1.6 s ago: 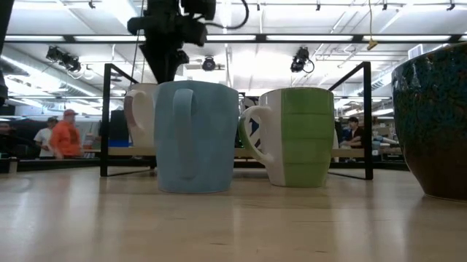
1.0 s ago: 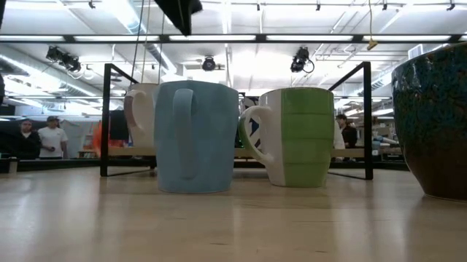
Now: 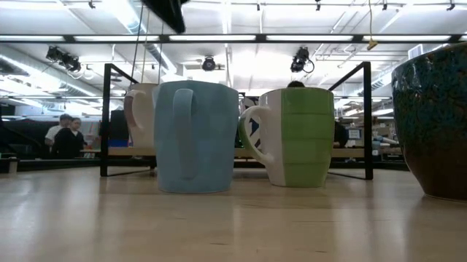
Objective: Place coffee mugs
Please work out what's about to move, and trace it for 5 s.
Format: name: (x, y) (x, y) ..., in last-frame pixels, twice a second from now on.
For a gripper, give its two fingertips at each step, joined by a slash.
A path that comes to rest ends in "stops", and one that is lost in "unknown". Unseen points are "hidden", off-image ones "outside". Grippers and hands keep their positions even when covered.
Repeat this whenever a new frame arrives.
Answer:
light blue mug: (196, 136) (196, 136) (196, 136) (195, 136) (193, 136) (193, 136) (193, 136) (189, 135) (186, 125) (200, 90) (200, 100)
robot's left gripper: (181, 32)/(171, 19) (183, 76)/(179, 63) (197, 90)/(196, 79) (199, 105)/(198, 97) (200, 103)/(196, 97) (200, 117)/(196, 112) (203, 119)/(199, 114) (198, 123)/(197, 122) (191, 115)/(191, 115) (206, 86)/(206, 85) (206, 92)/(206, 92)

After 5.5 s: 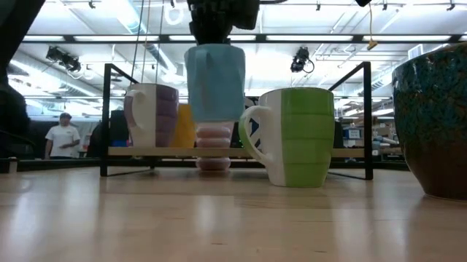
light blue mug: (215, 83) (213, 91) (213, 104) (210, 113) (208, 114) (206, 115) stops
robot's left gripper: (218, 77)/(218, 77) (217, 87)/(217, 87) (215, 95)/(215, 94) (214, 103)/(214, 103) (212, 104)/(212, 104) (209, 109)/(209, 109) (208, 111)/(208, 109) (216, 100)/(216, 98) (241, 73)/(241, 69) (250, 98)/(252, 95) (246, 114)/(246, 113)
robot's right gripper: outside outside outside/(354, 2) outside stops

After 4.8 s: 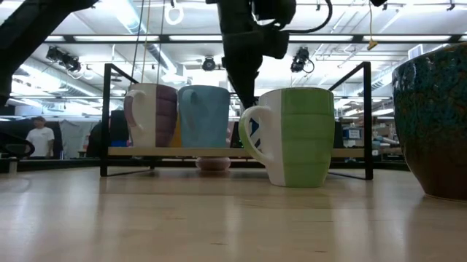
robot's left gripper: (249, 110)/(250, 109) (240, 117)/(240, 116) (237, 117)/(237, 116) (235, 117)/(236, 116) (232, 117)/(233, 117) (233, 117)/(234, 117) (244, 100)/(243, 99) (273, 47)/(272, 42) (260, 42)/(257, 37) (221, 45)/(218, 39) (213, 69)/(213, 66)
robot's right gripper: outside outside outside outside outside outside (359, 2)/(354, 6) (351, 16)/(348, 19) (348, 7)/(345, 11) (293, 37)/(293, 39) (271, 51)/(270, 54)

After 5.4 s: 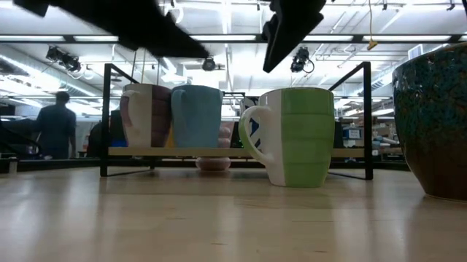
green and white mug: (292, 137) (292, 137) (292, 137) (298, 137) (303, 136) (307, 134) (301, 121) (281, 110) (257, 98) (252, 98) (252, 108)
robot's left gripper: (209, 54)/(206, 49) (202, 40)/(197, 30) (193, 36)/(186, 22) (192, 35)/(185, 20) (163, 51)/(151, 37) (150, 52)/(134, 36) (135, 53)/(116, 35) (135, 53)/(116, 34) (115, 51)/(90, 28) (108, 46)/(82, 22) (111, 44)/(87, 19)
robot's right gripper: (272, 65)/(267, 72) (281, 83)/(274, 88) (291, 99)/(284, 103) (293, 119)/(287, 121) (294, 132)/(290, 133) (292, 132)/(290, 132) (289, 126)/(286, 127) (268, 86)/(266, 88) (241, 93)/(238, 94) (234, 94)/(231, 94) (239, 105)/(237, 105)

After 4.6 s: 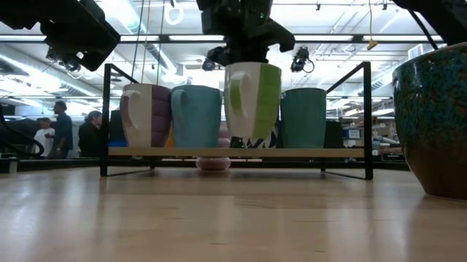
green and white mug: (252, 100) (252, 110) (252, 114) stops
robot's left gripper: (110, 46)/(85, 22) (112, 44)/(88, 19) (119, 43)/(98, 18) (125, 46)/(106, 23) (124, 48)/(105, 24) (122, 47)/(103, 24) (122, 48)/(103, 24) (120, 53)/(101, 30) (120, 53)/(100, 31) (117, 62)/(97, 42) (146, 32)/(134, 14)
robot's right gripper: (235, 95)/(233, 95) (235, 105)/(233, 105) (237, 107)/(235, 107) (238, 107)/(236, 107) (241, 114)/(239, 115) (240, 118)/(236, 118) (245, 117)/(238, 118) (246, 116)/(237, 117) (243, 88)/(235, 90) (243, 55)/(237, 58) outside/(268, 8)

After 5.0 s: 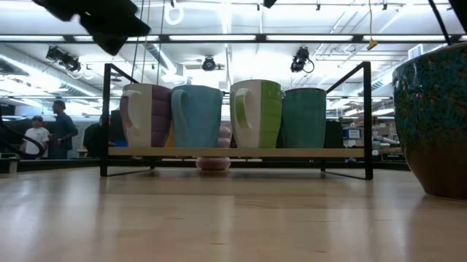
speckled teal and brown mug: (458, 121) (458, 121) (458, 121) (458, 121) (462, 120) (461, 119) (453, 109) (412, 89) (364, 77) (339, 86) (324, 95)
robot's left gripper: (146, 32)/(134, 14) (161, 48)/(152, 37) stops
robot's right gripper: outside/(268, 8) outside/(322, 5) (407, 45)/(384, 59) (428, 96)/(400, 105) (434, 129)/(408, 134) (428, 130)/(413, 133) (420, 131)/(412, 133) (371, 117)/(365, 119) (329, 90)/(326, 92) (316, 97)/(314, 98) (307, 102)/(306, 103)

